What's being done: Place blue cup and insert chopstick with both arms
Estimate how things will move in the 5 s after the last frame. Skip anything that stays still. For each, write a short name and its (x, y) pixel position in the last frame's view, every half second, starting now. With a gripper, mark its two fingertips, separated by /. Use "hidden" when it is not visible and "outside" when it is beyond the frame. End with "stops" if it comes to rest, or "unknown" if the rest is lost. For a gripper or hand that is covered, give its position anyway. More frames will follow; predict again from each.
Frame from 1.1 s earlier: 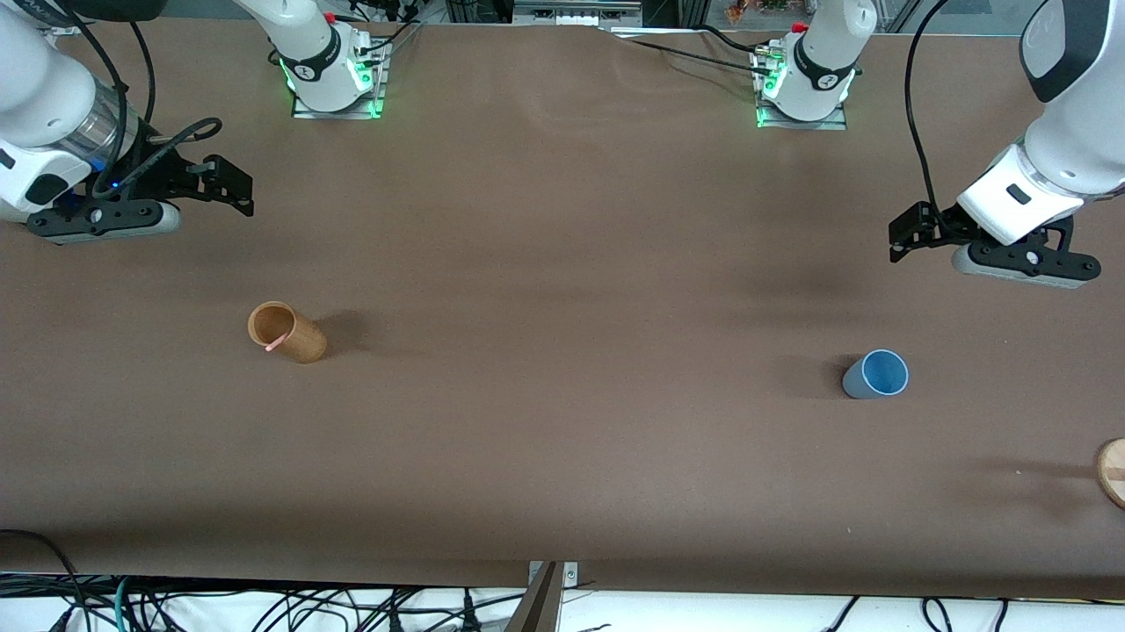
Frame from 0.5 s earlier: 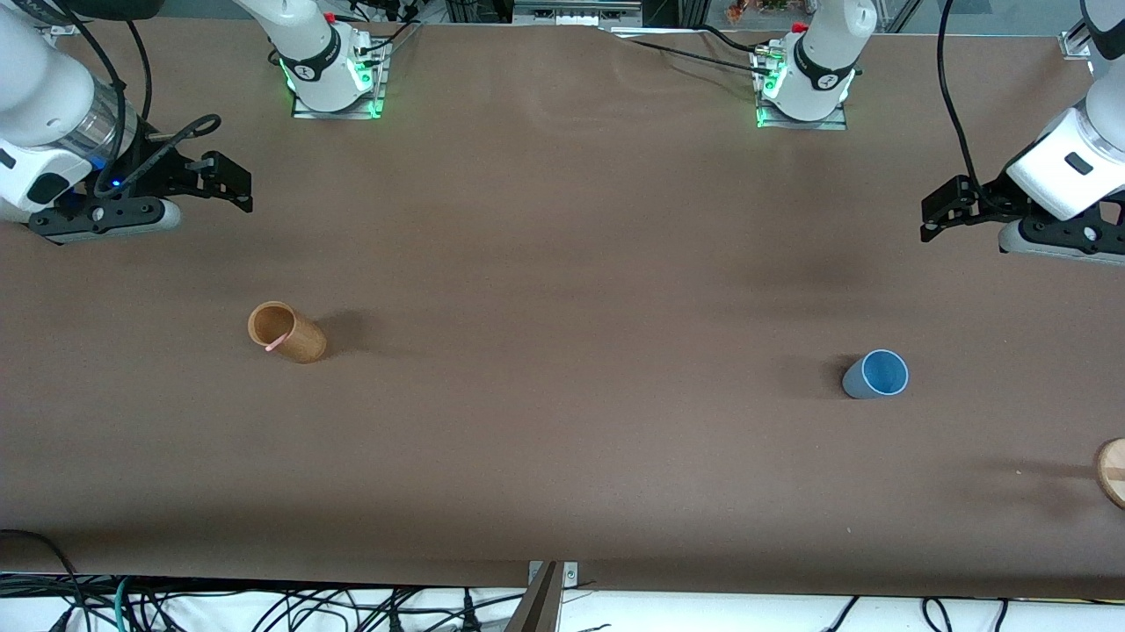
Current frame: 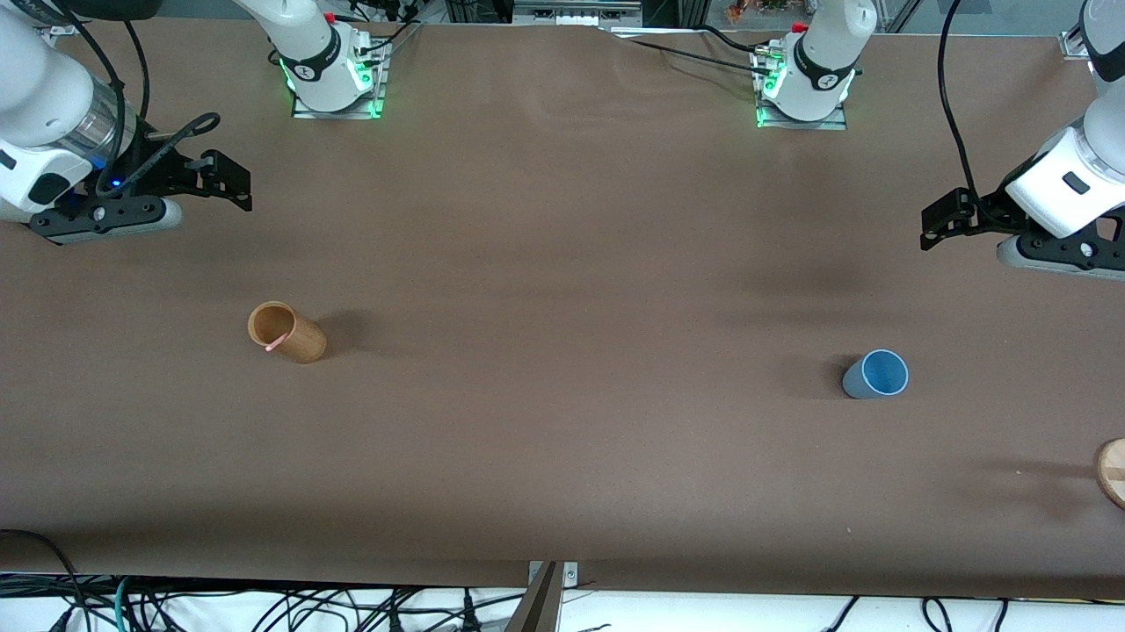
blue cup: (875, 374) (875, 374) (875, 374) (875, 374) (874, 375) (851, 372) (798, 364) (749, 356) hidden hidden hidden
robot's left gripper: (925, 243)/(996, 252) (917, 245)/(988, 255) (888, 281)/(951, 290) (854, 353)/(908, 359) (831, 365)/(881, 368) (842, 372)/(859, 373) (853, 372)/(856, 372) (723, 339)/(726, 340) (608, 312)/(610, 312) (588, 318)/(590, 317) (588, 330)/(600, 327)
robot's right gripper: (176, 214)/(244, 205) (175, 215)/(243, 204) (176, 214)/(244, 204) (170, 220)/(237, 207) (169, 221)/(236, 208) (170, 260)/(235, 243) (202, 335)/(258, 316) (230, 354)/(281, 335) (246, 352)/(287, 336) (256, 349)/(283, 339) (272, 346)/(285, 341)

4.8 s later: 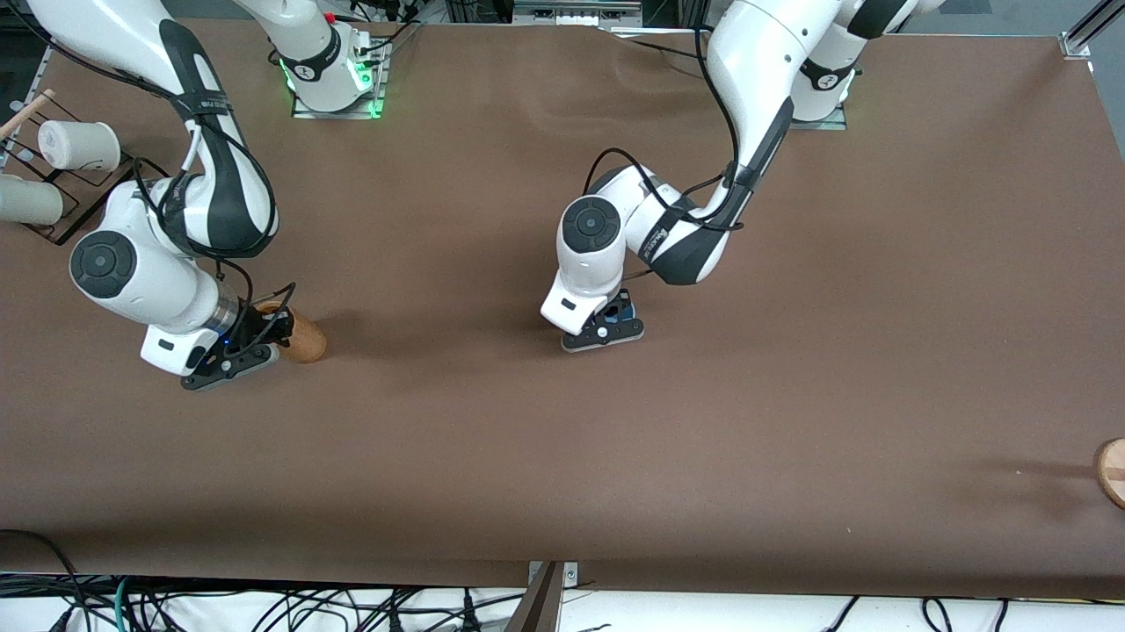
pink chopstick: hidden hidden hidden (258, 318) hidden hidden hidden (604, 318) (601, 324) stops
robot's left gripper: (588, 321)/(592, 320) (577, 333)/(608, 328) (584, 332)/(634, 326) (699, 302)/(761, 303) (917, 293)/(989, 304) (961, 269)/(1034, 282) (940, 243)/(1012, 248) (932, 231)/(1002, 240) stops
robot's right gripper: (266, 347)/(284, 341) (276, 345)/(282, 343) (257, 346)/(262, 344) (243, 324)/(249, 321) (371, 300)/(377, 298) (538, 290)/(544, 289) (595, 294)/(600, 294) (594, 306)/(600, 306) (600, 305)/(607, 305) (555, 324)/(598, 325) (394, 341)/(459, 338)

